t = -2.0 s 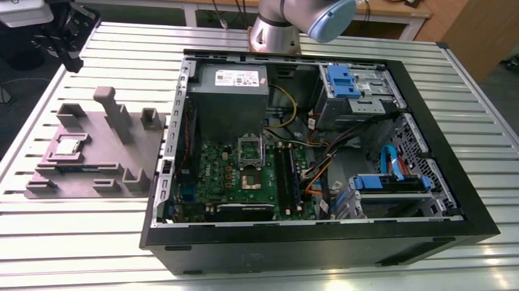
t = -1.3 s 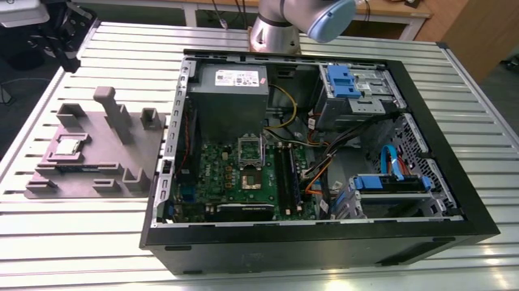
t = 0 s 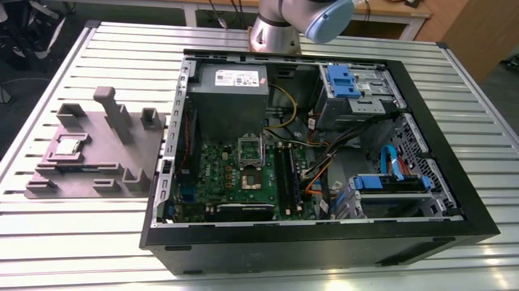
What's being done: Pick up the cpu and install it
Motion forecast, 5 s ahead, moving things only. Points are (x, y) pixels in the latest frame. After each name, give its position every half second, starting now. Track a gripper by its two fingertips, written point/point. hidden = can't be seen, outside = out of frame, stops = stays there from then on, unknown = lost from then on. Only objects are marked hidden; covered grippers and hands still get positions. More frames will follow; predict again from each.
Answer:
gripper: (52, 68)/(52, 68) (40, 68)/(39, 68) (29, 68)/(29, 68) (21, 68)/(21, 68) (18, 69)/(18, 69) (18, 69)/(18, 69) (18, 69)/(18, 69) (21, 69)/(15, 69) (29, 70)/(7, 68) (34, 70)/(2, 67) (36, 70)/(1, 68)

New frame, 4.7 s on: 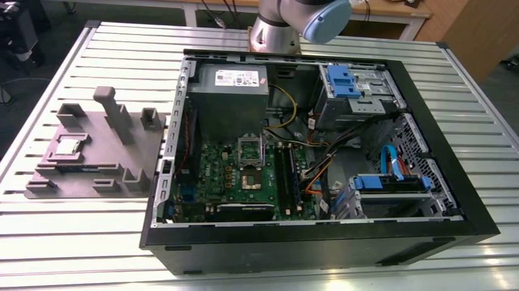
gripper: (35, 70)/(1, 68) (36, 70)/(1, 68) (36, 71)/(2, 69) (37, 72)/(3, 70) (38, 74)/(4, 72) (39, 75)/(5, 73) (40, 75)/(6, 74) (40, 76)/(6, 75) (42, 79)/(8, 77) stops

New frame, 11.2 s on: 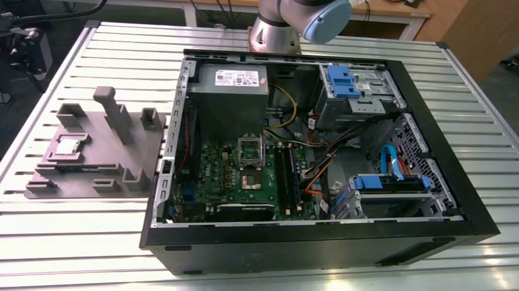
gripper: (49, 87)/(15, 88) (51, 90)/(18, 90) (51, 90)/(18, 91) (51, 90)/(18, 91) (52, 92)/(19, 93) (54, 97)/(22, 97) (59, 101)/(27, 101) (61, 105)/(30, 106) (63, 110)/(32, 111) (65, 114)/(35, 114) (65, 114)/(35, 115)

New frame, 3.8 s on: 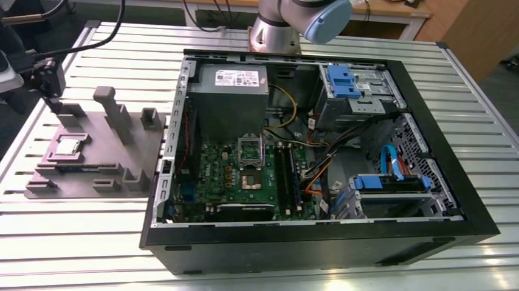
gripper: (62, 109)/(31, 109) (64, 113)/(34, 114) (65, 114)/(35, 115) (66, 114)/(35, 115) (66, 114)/(35, 115) (66, 115)/(35, 115) (67, 117)/(37, 117) (69, 121)/(40, 121) (70, 126)/(41, 125) (72, 129)/(44, 129) (75, 132)/(47, 132)

